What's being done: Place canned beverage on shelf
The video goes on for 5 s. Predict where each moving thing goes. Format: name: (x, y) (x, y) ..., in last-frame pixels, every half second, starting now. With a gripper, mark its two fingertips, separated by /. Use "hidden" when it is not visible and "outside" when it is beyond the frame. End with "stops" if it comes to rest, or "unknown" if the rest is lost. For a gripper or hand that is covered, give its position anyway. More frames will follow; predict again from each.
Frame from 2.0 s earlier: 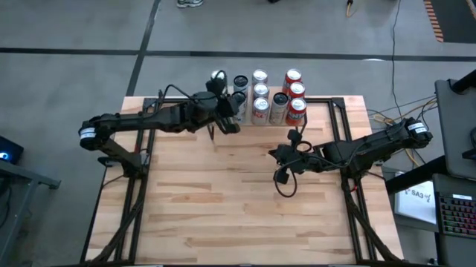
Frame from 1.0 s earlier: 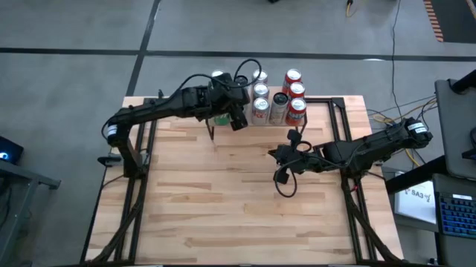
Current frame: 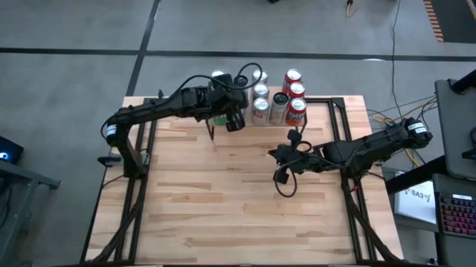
robot's left gripper: (241, 100)/(241, 100) (242, 102)/(242, 102) (246, 97)/(246, 97) (246, 98)/(246, 98) (244, 99)/(244, 99) (245, 101)/(245, 101) (244, 101)/(244, 101) (242, 100)/(242, 100) (230, 116)/(230, 116) (233, 129)/(233, 129) (242, 119)/(242, 119)

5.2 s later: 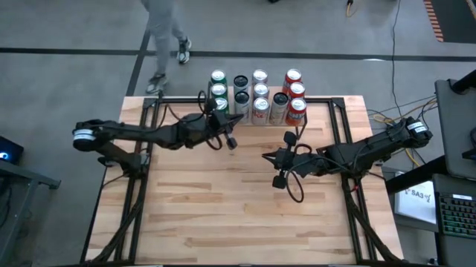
robot's left gripper: (243, 115)/(243, 115) (238, 104)/(238, 104) (239, 99)/(239, 99) (239, 100)/(239, 100) (237, 99)/(237, 99) (238, 102)/(238, 102) (239, 128)/(239, 128) (211, 138)/(211, 138) (196, 140)/(196, 140) (190, 143)/(190, 143) (187, 145)/(187, 145)
robot's right gripper: (262, 156)/(262, 156) (262, 156)/(262, 156) (262, 156)/(262, 156) (262, 156)/(262, 156) (262, 156)/(262, 156) (263, 156)/(263, 156) (264, 158)/(264, 158) (265, 159)/(265, 159) (276, 149)/(276, 149) (290, 143)/(290, 143) (304, 138)/(304, 138)

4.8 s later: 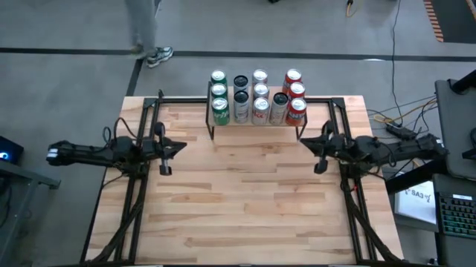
robot's right gripper: (299, 140)/(299, 140) (309, 136)/(309, 136) (313, 127)/(313, 127) (310, 116)/(310, 116) (302, 113)/(302, 113) (303, 107)/(303, 107) (300, 109)/(300, 109) (301, 108)/(301, 108) (301, 108)/(301, 108) (302, 108)/(302, 108) (296, 106)/(296, 106)

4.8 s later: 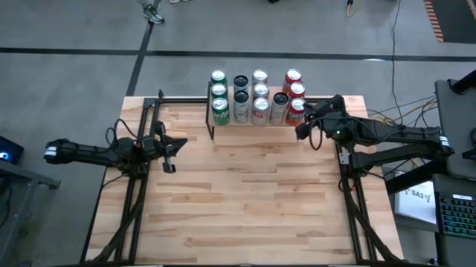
robot's left gripper: (188, 140)/(188, 140) (188, 140)/(188, 140) (188, 140)/(188, 140) (188, 140)/(188, 140) (188, 140)/(188, 140) (188, 140)/(188, 140) (188, 140)/(188, 140) (190, 146)/(190, 146) (185, 144)/(185, 144) (180, 149)/(180, 149) (185, 158)/(185, 158)
robot's right gripper: (302, 105)/(302, 105) (291, 108)/(291, 108) (294, 108)/(294, 108) (295, 110)/(295, 110) (296, 112)/(296, 112) (297, 111)/(297, 111) (290, 117)/(290, 117) (288, 134)/(288, 134) (300, 135)/(300, 135) (307, 137)/(307, 137) (305, 142)/(305, 142)

